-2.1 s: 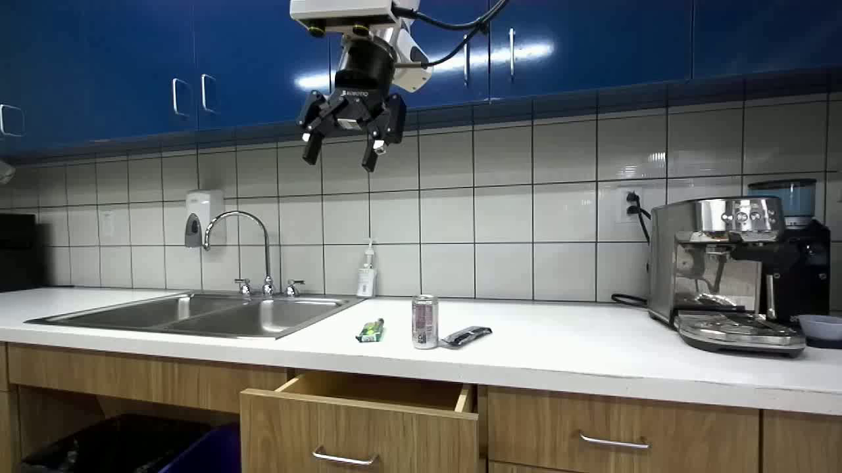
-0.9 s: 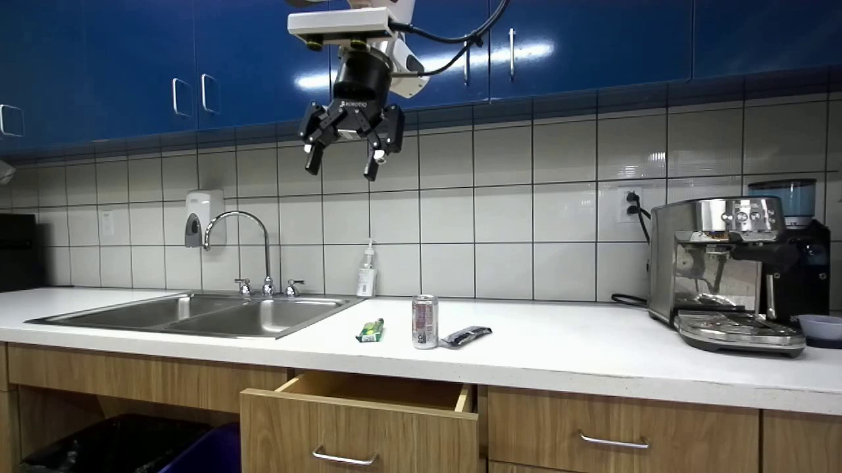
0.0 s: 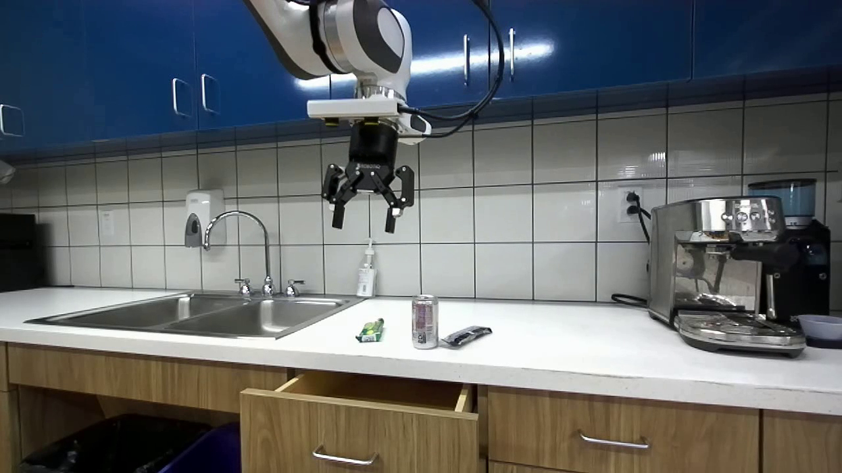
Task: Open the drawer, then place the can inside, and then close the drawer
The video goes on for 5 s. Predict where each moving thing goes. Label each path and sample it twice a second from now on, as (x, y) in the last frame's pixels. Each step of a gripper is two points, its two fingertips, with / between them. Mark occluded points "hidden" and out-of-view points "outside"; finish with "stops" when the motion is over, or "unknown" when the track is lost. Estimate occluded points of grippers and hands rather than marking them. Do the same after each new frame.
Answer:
gripper: (390, 234)/(340, 230) (394, 254)/(347, 250) (392, 277)/(346, 273) (393, 297)/(349, 293) (392, 313)/(349, 308) (393, 326)/(352, 321) (386, 344)/(345, 338) (378, 358)/(338, 351) (379, 369)/(340, 362) (386, 380)/(346, 372) (390, 386)/(351, 379)

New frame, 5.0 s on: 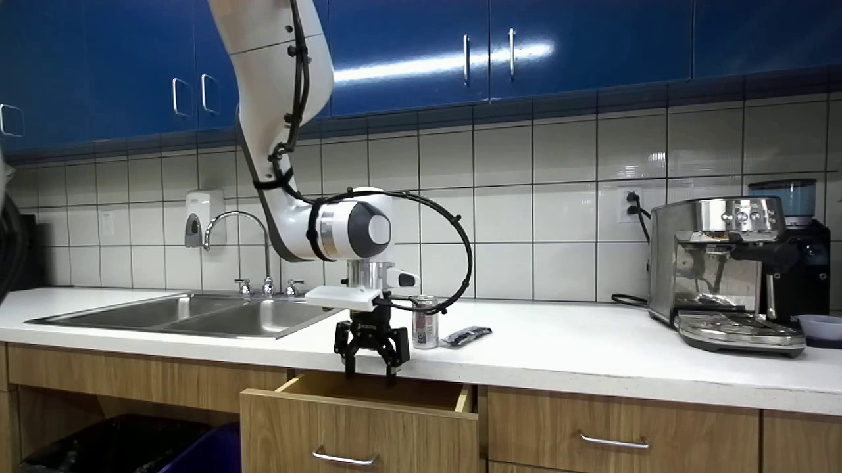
wooden drawer: (360, 428) (360, 428) (360, 428) (360, 428) (360, 428) (360, 428) (359, 429) (356, 430) (352, 432) (349, 433) (344, 434)
gripper: (390, 386)/(351, 379) (395, 391)/(355, 384) (398, 395)/(357, 390) (397, 401)/(356, 396) (395, 408)/(353, 403) (394, 410)/(351, 406) (391, 414)/(347, 409) (384, 426)/(338, 421) (378, 434)/(331, 429) (371, 440)/(323, 434) (361, 447)/(312, 440)

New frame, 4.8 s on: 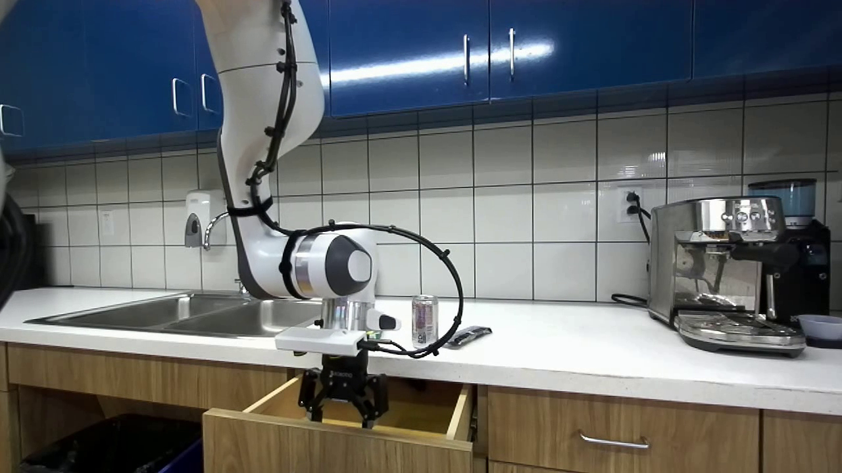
gripper: (365, 444)/(316, 437) (355, 451)/(305, 444) (349, 451)/(299, 443) (345, 439)/(296, 429) (346, 411)/(299, 401) (351, 379)/(308, 370) (377, 357)/(333, 352) (411, 332)/(367, 330) (428, 318)/(385, 317) (440, 307)/(397, 308) (447, 304)/(406, 306)

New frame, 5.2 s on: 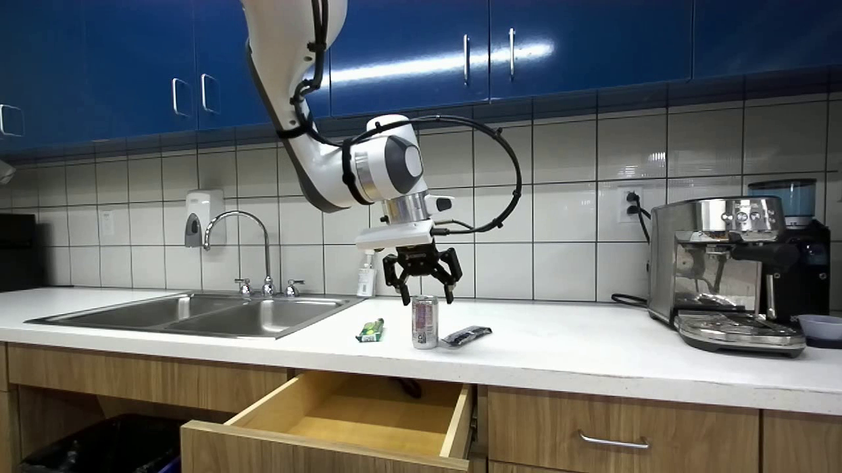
silver soda can: (425, 322) (425, 322) (425, 322) (425, 322) (425, 322) (425, 322) (425, 322) (425, 322) (421, 322) (408, 321) (387, 326)
gripper: (449, 302)/(408, 305) (442, 301)/(402, 303) (442, 301)/(401, 302) (445, 301)/(405, 303) (447, 303)/(407, 304) (448, 304)/(408, 306) (447, 307)/(408, 308) (441, 313)/(414, 314) (437, 313)/(411, 313) (422, 312)/(396, 313) (401, 318)/(373, 318)

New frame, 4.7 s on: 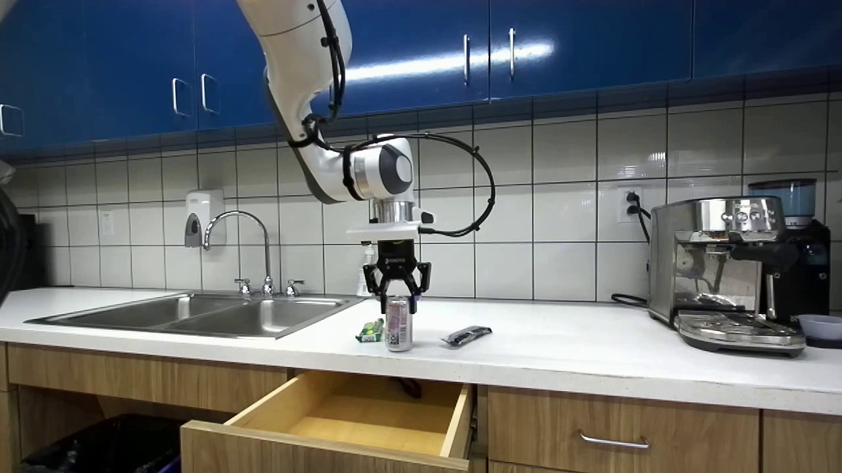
silver soda can: (399, 323) (376, 329) (358, 339) (353, 353) (348, 367) (346, 385) (351, 404) (359, 421) (365, 429) stops
gripper: (413, 314)/(386, 314) (392, 319)/(364, 320) (375, 328)/(346, 328) (367, 342)/(336, 342) (365, 356)/(334, 356) (363, 375)/(332, 374) (368, 393)/(336, 392) (376, 414)/(344, 413) (381, 421)/(349, 420) (389, 413)/(344, 411) (385, 395)/(339, 394)

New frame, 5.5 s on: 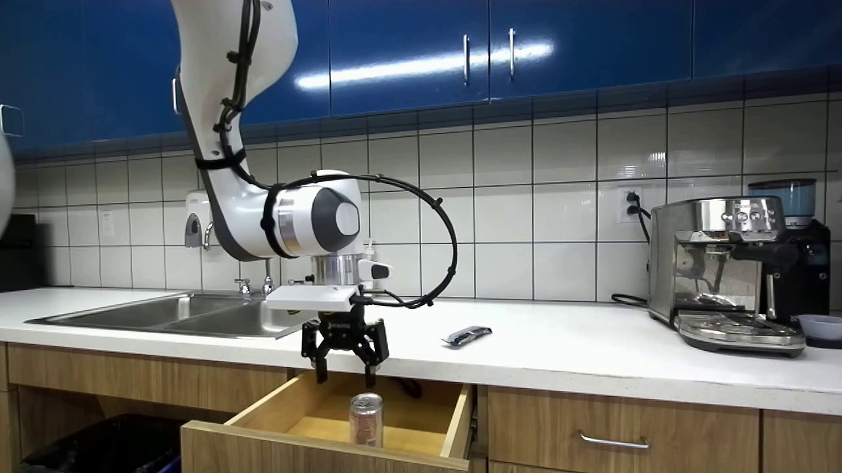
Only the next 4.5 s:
gripper: (369, 386)/(323, 383) (353, 394)/(306, 388) (339, 416)/(292, 407) (332, 435)/(286, 423) (330, 450)/(285, 435) (329, 458)/(283, 442) outside/(286, 466) outside/(292, 471) outside outside/(317, 465)

